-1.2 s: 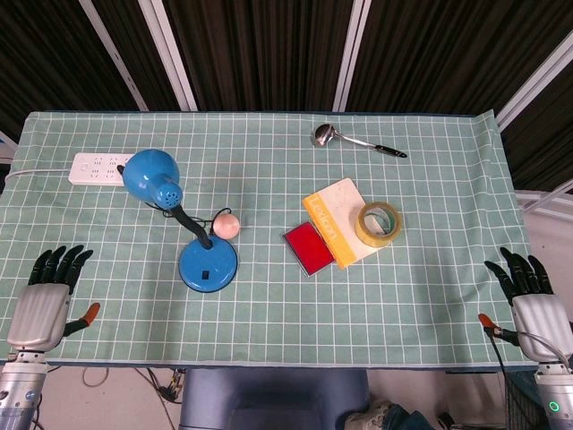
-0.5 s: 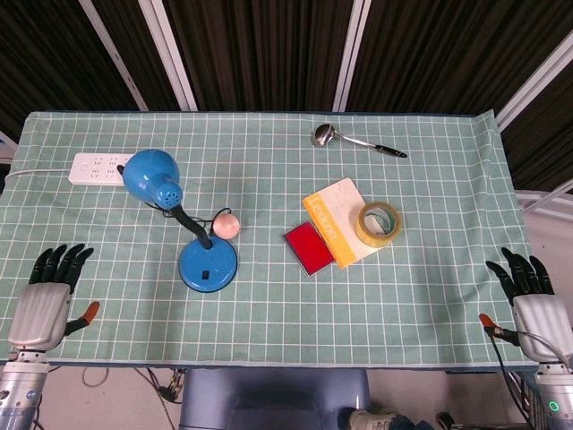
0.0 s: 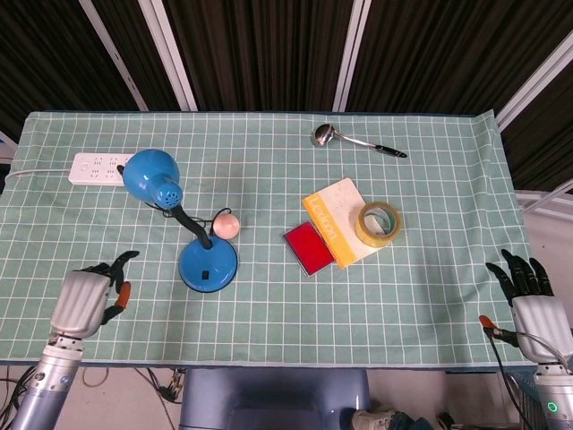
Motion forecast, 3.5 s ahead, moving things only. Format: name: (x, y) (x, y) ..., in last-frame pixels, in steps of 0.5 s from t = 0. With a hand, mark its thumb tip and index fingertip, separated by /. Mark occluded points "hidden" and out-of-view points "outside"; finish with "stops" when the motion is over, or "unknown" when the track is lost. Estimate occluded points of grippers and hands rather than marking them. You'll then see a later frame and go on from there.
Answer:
left hand: (127, 283)/(138, 253) (176, 291)/(191, 271) (186, 292)/(201, 273) (189, 292)/(204, 273) (190, 294)/(206, 275) (188, 292)/(202, 268) (184, 287)/(194, 257) (112, 290)/(110, 245)

